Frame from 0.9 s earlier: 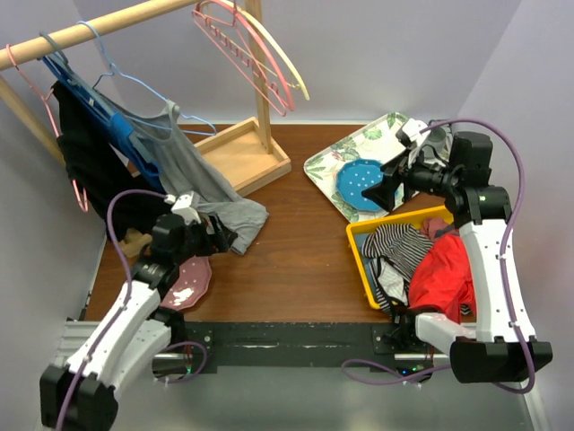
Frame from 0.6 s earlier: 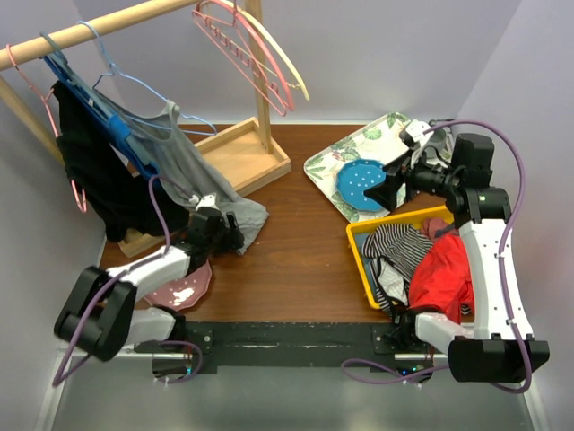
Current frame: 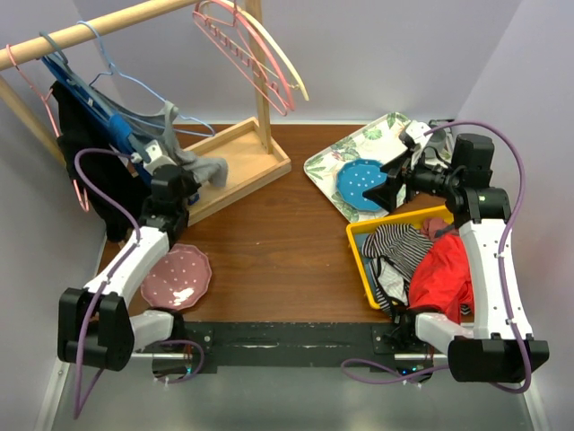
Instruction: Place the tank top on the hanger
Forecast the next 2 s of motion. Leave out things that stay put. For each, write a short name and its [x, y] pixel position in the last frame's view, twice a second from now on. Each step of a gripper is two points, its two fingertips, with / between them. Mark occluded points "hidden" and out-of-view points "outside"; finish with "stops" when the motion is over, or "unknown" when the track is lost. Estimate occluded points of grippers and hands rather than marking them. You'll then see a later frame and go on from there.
robot's left gripper: [189, 173]/[189, 173] [185, 187]/[204, 177] [210, 200]/[230, 200] [211, 185]/[230, 197] [144, 143]/[183, 156]
robot's right gripper: [364, 192]/[381, 169] [364, 194]/[380, 169] [371, 192]/[393, 169] [389, 174]/[421, 158] [406, 152]/[445, 139]

